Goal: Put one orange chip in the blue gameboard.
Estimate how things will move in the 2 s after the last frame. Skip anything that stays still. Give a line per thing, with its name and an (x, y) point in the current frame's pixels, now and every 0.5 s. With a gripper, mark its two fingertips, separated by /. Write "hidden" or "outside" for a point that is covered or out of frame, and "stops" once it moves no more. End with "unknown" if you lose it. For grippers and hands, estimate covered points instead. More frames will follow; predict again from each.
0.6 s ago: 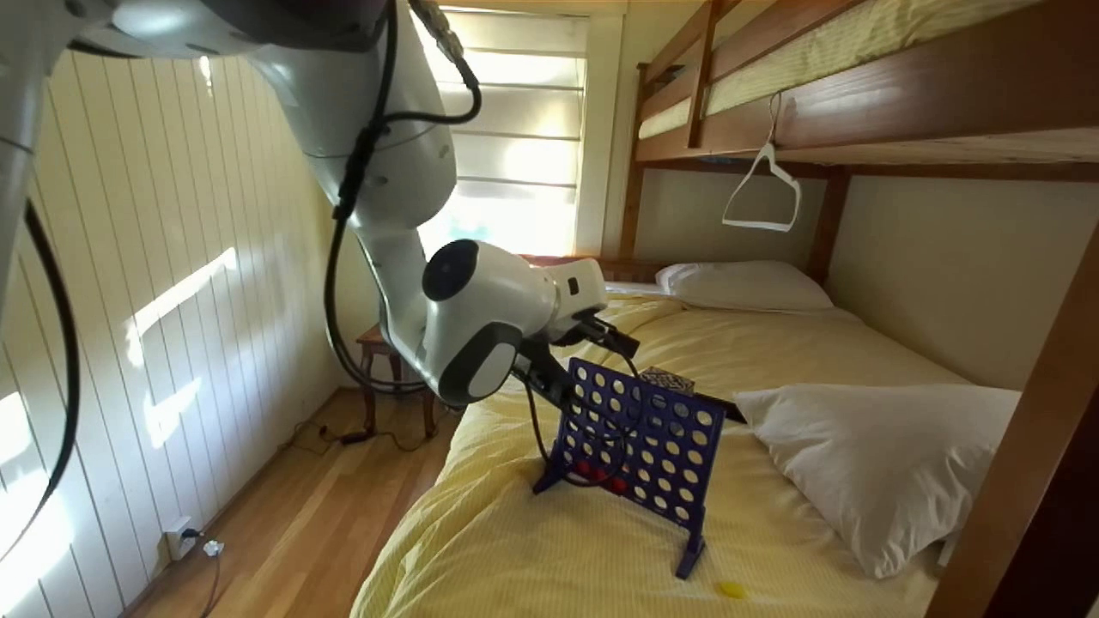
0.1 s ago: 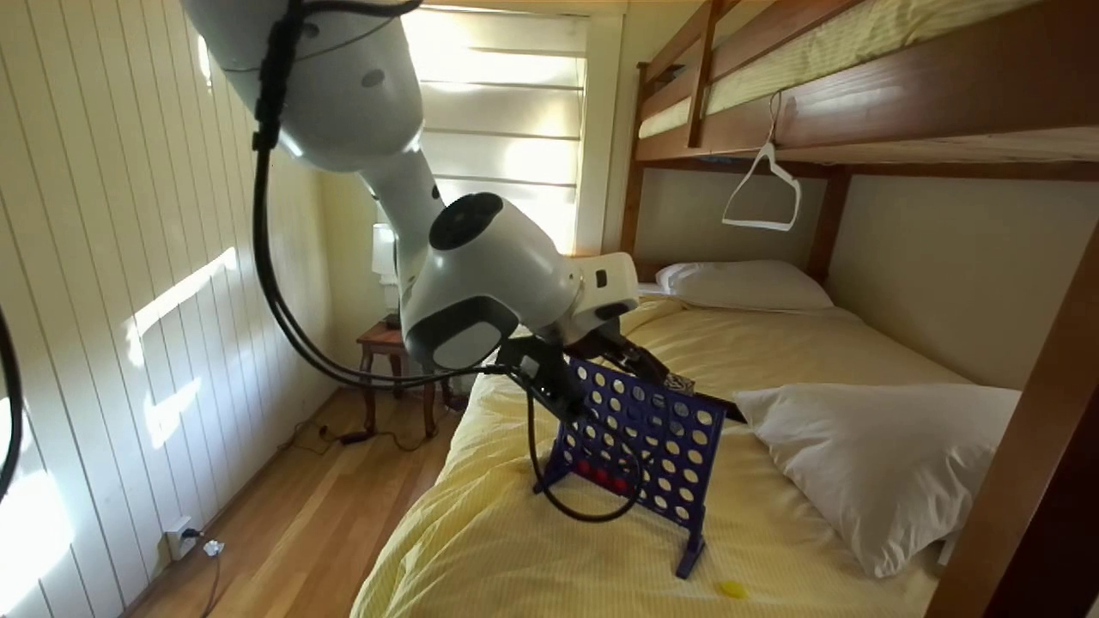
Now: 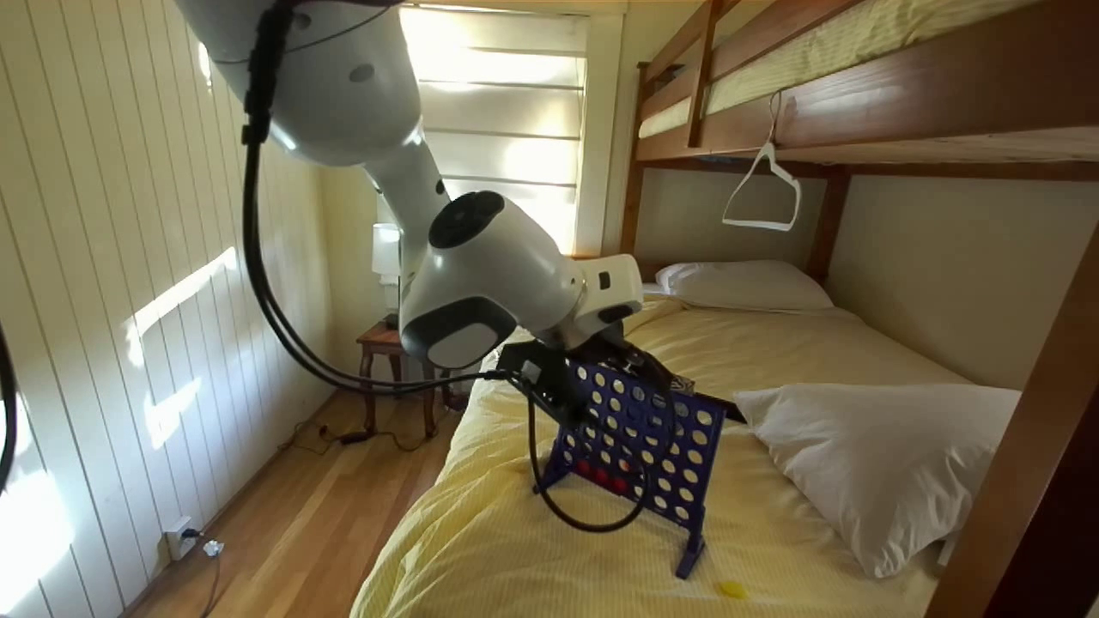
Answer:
gripper: (661, 386)/(614, 360) (660, 413)/(607, 391) (637, 433)/(580, 413) (614, 459)/(558, 437) (601, 452)/(545, 428)

